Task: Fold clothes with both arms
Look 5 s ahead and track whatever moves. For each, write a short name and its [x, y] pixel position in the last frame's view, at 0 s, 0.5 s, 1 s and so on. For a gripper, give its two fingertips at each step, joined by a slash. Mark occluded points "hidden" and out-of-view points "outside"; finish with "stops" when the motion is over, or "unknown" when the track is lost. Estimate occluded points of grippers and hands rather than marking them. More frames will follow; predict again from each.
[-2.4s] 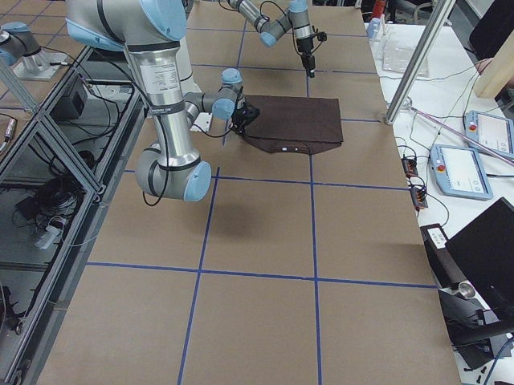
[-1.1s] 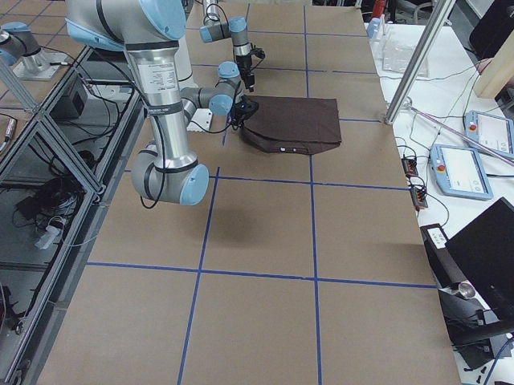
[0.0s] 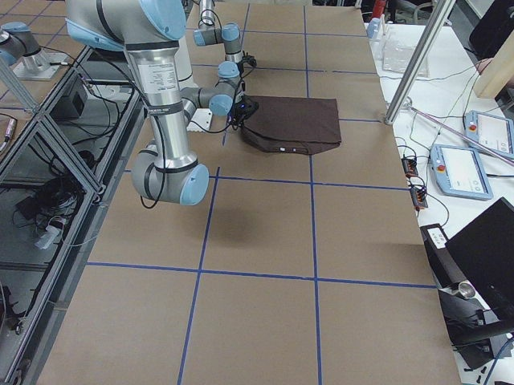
dark brown shirt: [291, 124] [291, 124] [291, 124] [288, 123] [282, 122] [275, 121] [279, 120] [285, 119] [290, 119] [300, 118] [307, 117]
robot's left gripper: [239, 96]/[241, 99] [239, 96]/[242, 99] [239, 97]/[242, 99] [241, 98]/[241, 98] [239, 90]/[240, 90] [225, 80]/[225, 80] [242, 77]/[242, 77] [280, 77]/[280, 77] [299, 80]/[299, 80] [326, 83]/[327, 84] [334, 67]/[338, 72]
robot's right gripper: [241, 127]/[241, 128] [242, 127]/[241, 128] [242, 127]/[241, 127] [242, 127]/[241, 127] [240, 124]/[240, 125] [233, 115]/[232, 116] [253, 111]/[253, 111] [289, 111]/[288, 112] [304, 115]/[303, 115] [327, 121]/[325, 125] [349, 117]/[341, 132]

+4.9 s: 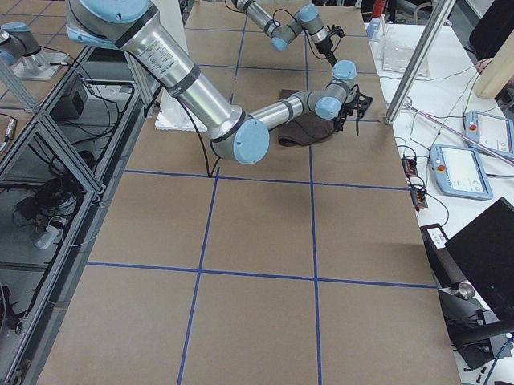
robot's left gripper: [334, 71]/[337, 75] [335, 51]/[337, 56] [337, 17]/[335, 25] outside/[332, 7] outside/[324, 2] outside outside outside outside stops
robot's right gripper: [347, 117]/[339, 129] [353, 134]/[346, 151] [362, 174]/[361, 195] [363, 191]/[367, 214] [342, 203]/[345, 227] [316, 214]/[319, 239] [309, 217]/[312, 242] [306, 219]/[310, 244] [307, 216]/[312, 241] [309, 214]/[314, 239] [310, 212]/[315, 237]

